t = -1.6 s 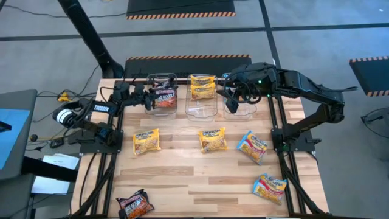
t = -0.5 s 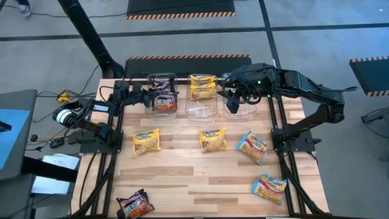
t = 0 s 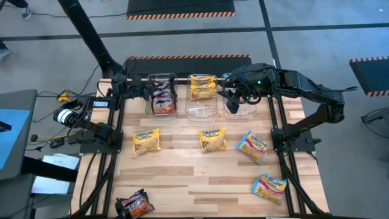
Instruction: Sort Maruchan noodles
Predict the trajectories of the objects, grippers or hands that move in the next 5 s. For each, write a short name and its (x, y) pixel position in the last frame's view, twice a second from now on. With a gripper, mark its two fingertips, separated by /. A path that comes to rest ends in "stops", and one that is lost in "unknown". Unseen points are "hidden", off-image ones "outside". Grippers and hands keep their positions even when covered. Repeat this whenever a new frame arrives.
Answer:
robot's left gripper: (157, 87)/(159, 88) (161, 81)/(161, 82) (170, 72)/(168, 74) (178, 75)/(174, 78) (183, 97)/(178, 100) (190, 117)/(187, 120) (189, 132)/(187, 136) (187, 142)/(185, 148) stops
robot's right gripper: (217, 93)/(221, 85) (218, 93)/(221, 85) (216, 106)/(219, 97) (227, 125)/(228, 116) (238, 135)/(239, 125) (244, 146)/(245, 136) (252, 153)/(255, 143) (260, 155)/(263, 145) (260, 149)/(264, 141) (255, 147)/(259, 140) (254, 148)/(259, 142)

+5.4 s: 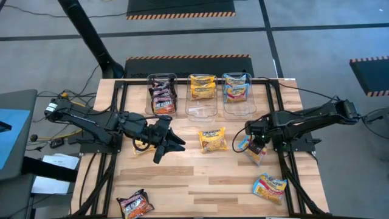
blue and yellow noodle packet: (253, 149) (250, 149) (249, 144) (246, 130) (242, 108) (238, 87) (236, 88) (236, 94) (236, 99) (236, 102) (236, 103)
robot's left gripper: (185, 143)/(185, 149) (186, 143)/(185, 148) (186, 134)/(187, 139) (188, 122)/(189, 126) (187, 107)/(188, 111) (184, 95)/(185, 98) (179, 88)/(180, 91) (177, 86)/(179, 89) stops
robot's right gripper: (256, 147)/(258, 146) (255, 146)/(255, 146) (255, 145)/(255, 145) (251, 132)/(251, 132) (247, 109)/(247, 109) (242, 90)/(242, 89) (240, 89)/(240, 88) (240, 93)/(240, 92) (237, 98)/(237, 98) stops

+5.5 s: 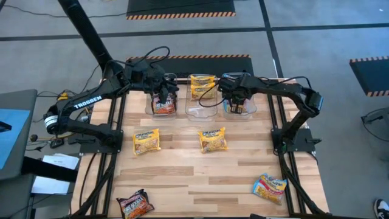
robot's left gripper: (177, 85)/(179, 88) (177, 90)/(178, 93) (163, 91)/(165, 96) (150, 114)/(151, 119) (139, 124)/(140, 128) (133, 132)/(136, 137) (130, 140)/(133, 145) (142, 143)/(143, 147) (145, 141)/(148, 145) (148, 137)/(151, 142) (148, 137)/(151, 141)
robot's right gripper: (238, 100)/(239, 95) (239, 96)/(241, 92) (239, 105)/(241, 100) (240, 119)/(242, 114) (243, 127)/(244, 122) (245, 134)/(246, 129) (245, 138)/(246, 133) (243, 139)/(243, 134) stops

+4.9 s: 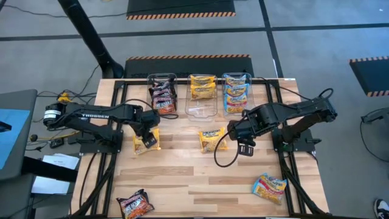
yellow noodle packet: (146, 142) (146, 142) (147, 141) (147, 140) (151, 143) (161, 149) (164, 151) (167, 154) stops
robot's left gripper: (148, 136)/(151, 140) (149, 141)/(151, 146) (149, 145)/(151, 151) (149, 143)/(151, 148) (151, 148)/(151, 148) (161, 153)/(161, 153) (167, 153)/(167, 153) (166, 153)/(166, 154) (166, 146)/(168, 152) (164, 142)/(165, 146) (161, 143)/(163, 147)
robot's right gripper: (240, 140)/(241, 134) (240, 140)/(241, 134) (239, 140)/(240, 135) (238, 140)/(239, 135) (238, 140)/(238, 135) (237, 138)/(238, 133) (234, 137)/(235, 132) stops

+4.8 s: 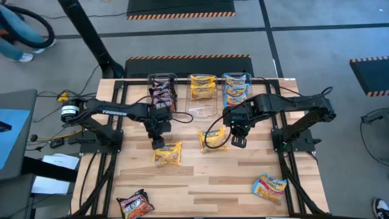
yellow noodle packet: (167, 154) (167, 154) (167, 154) (167, 155) (168, 159) (171, 161) (177, 165) (179, 169) (180, 172) (182, 172) (183, 173)
robot's left gripper: (161, 144)/(162, 148) (161, 142)/(163, 146) (161, 141)/(163, 145) (164, 146)/(165, 149) (163, 149)/(164, 152) (165, 154)/(165, 154) (176, 156)/(176, 156) (176, 161)/(176, 161) (178, 163)/(178, 163) (181, 162)/(181, 162) (181, 164)/(181, 164)
robot's right gripper: (233, 135)/(234, 130) (233, 135)/(234, 130) (233, 135)/(234, 130) (233, 135)/(234, 130) (233, 135)/(234, 130) (232, 135)/(234, 130) (233, 146)/(234, 141) (230, 171)/(229, 165) (221, 171)/(219, 166) (215, 171)/(214, 166) (204, 170)/(204, 166)

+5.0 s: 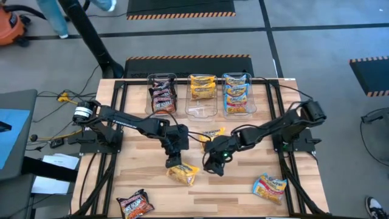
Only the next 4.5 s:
yellow noodle packet: (183, 173) (184, 173) (184, 173) (184, 173) (184, 173) (184, 174) (187, 175) (191, 173) (195, 154) (199, 135)
robot's left gripper: (181, 164)/(181, 164) (182, 163)/(182, 163) (183, 163)/(183, 163) (184, 163)/(184, 163) (185, 162)/(185, 162) (186, 162)/(186, 162) (191, 159)/(191, 161) (191, 152)/(191, 154) (186, 143)/(186, 145) (181, 138)/(181, 141)
robot's right gripper: (204, 170)/(204, 166) (198, 168)/(199, 164) (197, 168)/(198, 163) (194, 172)/(196, 167) (193, 170)/(195, 167) (194, 170)/(194, 170) (196, 172)/(196, 172) (200, 170)/(200, 170) (201, 156)/(201, 155) (206, 136)/(206, 136)

